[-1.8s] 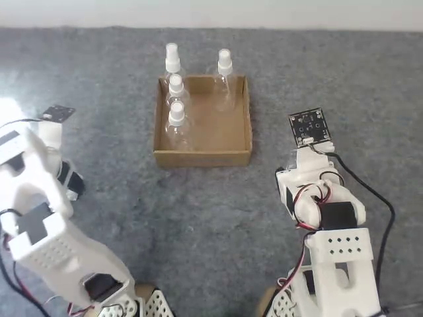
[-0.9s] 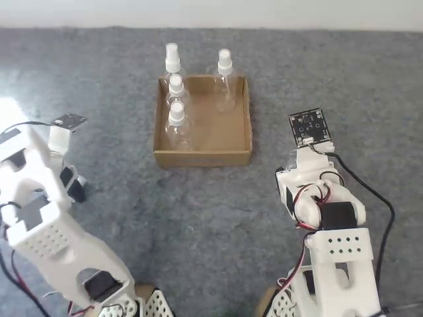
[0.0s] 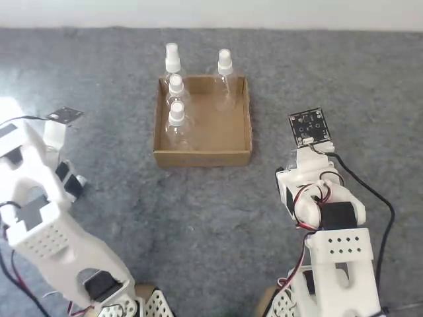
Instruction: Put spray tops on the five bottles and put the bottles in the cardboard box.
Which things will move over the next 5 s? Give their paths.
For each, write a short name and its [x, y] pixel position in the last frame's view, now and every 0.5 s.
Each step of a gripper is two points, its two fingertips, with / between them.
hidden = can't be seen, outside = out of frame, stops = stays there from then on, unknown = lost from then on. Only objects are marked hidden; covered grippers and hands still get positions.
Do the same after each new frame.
white spray top with tube: [50, 181] [50, 181] [50, 181] [50, 181] [50, 181] [50, 181] [46, 181] [42, 185] hidden hidden hidden
left gripper: [48, 176]/[67, 192] [48, 176]/[67, 192] [48, 176]/[69, 195] [49, 177]/[70, 197] [50, 177]/[71, 197] [48, 175]/[62, 189] [41, 172]/[54, 181] [39, 171]/[52, 179] [26, 162]/[41, 167] [11, 142]/[26, 141] [15, 126]/[32, 121]

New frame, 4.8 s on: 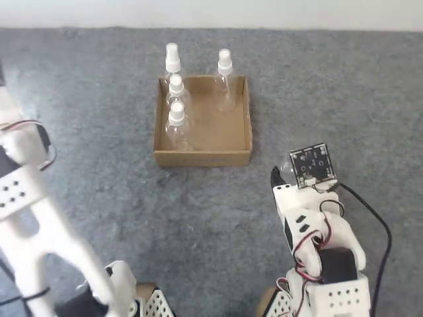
white spray top with tube: hidden hidden hidden [93, 117] [101, 135] [119, 136] [139, 140] [143, 144] [148, 147] [160, 149] [172, 154]
clear plastic bottle: [293, 173] [287, 174] [280, 176] [273, 177] [249, 184] [226, 194] [216, 198] stops
left gripper: [5, 127]/[21, 124] [30, 124]/[49, 118] [56, 121]/[77, 112] [81, 118]/[105, 106] [89, 134]/[115, 123] [106, 135]/[133, 126] [126, 138]/[154, 133] [129, 142]/[159, 137] [135, 144]/[165, 140] [147, 145]/[176, 143] [160, 148]/[187, 149]
right gripper: [275, 166]/[306, 158] [268, 168]/[299, 159] [261, 171]/[291, 159] [254, 174]/[284, 160] [229, 187]/[256, 169] [206, 198]/[228, 175] [196, 204]/[216, 178] stops

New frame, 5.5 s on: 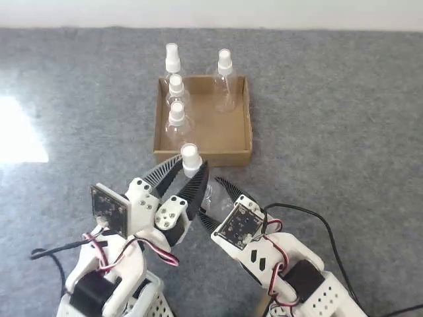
white spray top with tube: [192, 163] [194, 164] [199, 180] [198, 184] [197, 186] [203, 180] [205, 180] [202, 177] [203, 178] [202, 178] [210, 174]
clear plastic bottle: [215, 198] [216, 198] [216, 197] [216, 197] [215, 197] [221, 193] [221, 193] [221, 193] [221, 192] [221, 192] [225, 189]
left gripper: [183, 155]/[207, 161] [186, 156]/[210, 163] [191, 156]/[218, 168] [167, 149]/[196, 156] [135, 139]/[167, 139] [154, 141]/[184, 142] [180, 148]/[209, 155] [195, 155]/[223, 166] [178, 148]/[207, 156] [139, 139]/[169, 138] [165, 146]/[190, 149]
right gripper: [195, 203]/[215, 177] [194, 202]/[215, 176] [194, 202]/[215, 176] [194, 201]/[215, 176] [194, 201]/[215, 176] [199, 195]/[222, 172] [200, 195]/[223, 172] [201, 195]/[223, 171] [200, 194]/[221, 171] [200, 194]/[222, 171] [204, 189]/[227, 167]

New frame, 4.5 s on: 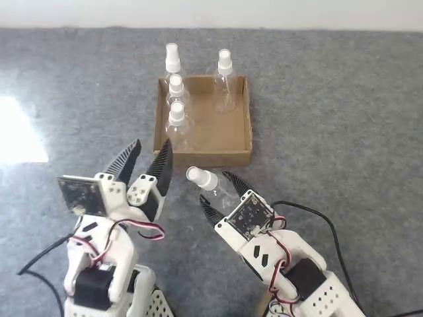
white spray top with tube: [202, 178] [210, 174] [218, 171] [225, 173] [230, 175] [229, 175] [228, 175] [238, 169] [248, 164] [262, 166] [277, 164]
clear plastic bottle: [221, 192] [225, 189] [228, 187] [230, 187] [233, 186] [235, 183] [237, 181] [248, 176] [257, 172] [265, 162] [274, 150]
left gripper: [139, 139]/[169, 138] [165, 146]/[190, 149] [187, 152]/[209, 159] [196, 156]/[217, 164] [196, 157]/[215, 165] [168, 148]/[189, 152] [134, 143]/[155, 142] [107, 157]/[126, 153] [103, 163]/[122, 158] stops
right gripper: [200, 194]/[222, 171] [204, 189]/[227, 167] [207, 186]/[232, 164] [209, 187]/[234, 165] [212, 187]/[237, 165] [215, 183]/[240, 163] [217, 180]/[242, 161] [227, 174]/[253, 157] [235, 168]/[264, 151] [245, 164]/[277, 143] [253, 154]/[291, 131]

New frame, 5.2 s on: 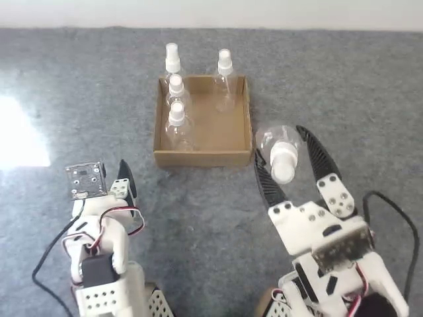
white spray top with tube: [284, 162] [250, 114] [239, 93] [230, 85] [219, 83] [218, 85] [216, 89] [220, 90] [224, 90] [227, 92] [230, 94]
clear plastic bottle: [278, 144] [260, 120] [245, 108] [234, 108] [225, 106] [222, 109] [221, 113] [224, 114] [228, 115] [230, 116] [231, 120]
right gripper: [256, 149]/[297, 125] [235, 120]/[269, 97] [222, 104]/[256, 85] [214, 100]/[246, 86] [208, 99]/[239, 88] [205, 103]/[235, 92] [204, 107]/[234, 97] [208, 108]/[238, 98] [213, 108]/[241, 99] [214, 109]/[243, 100] [215, 114]/[244, 104]

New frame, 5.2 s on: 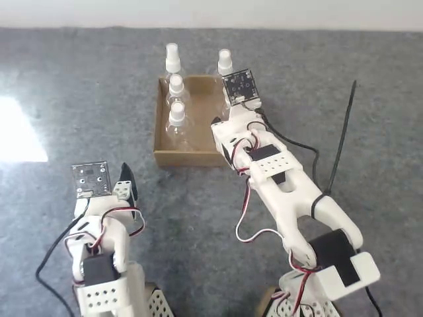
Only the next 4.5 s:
right gripper: [216, 117]/[245, 107] [210, 122]/[246, 110] [214, 130]/[248, 117] [218, 136]/[251, 124] [223, 136]/[254, 124] [243, 143]/[275, 132] [263, 149]/[295, 141] [266, 160]/[298, 151] [269, 170]/[300, 161] [272, 178]/[302, 169]

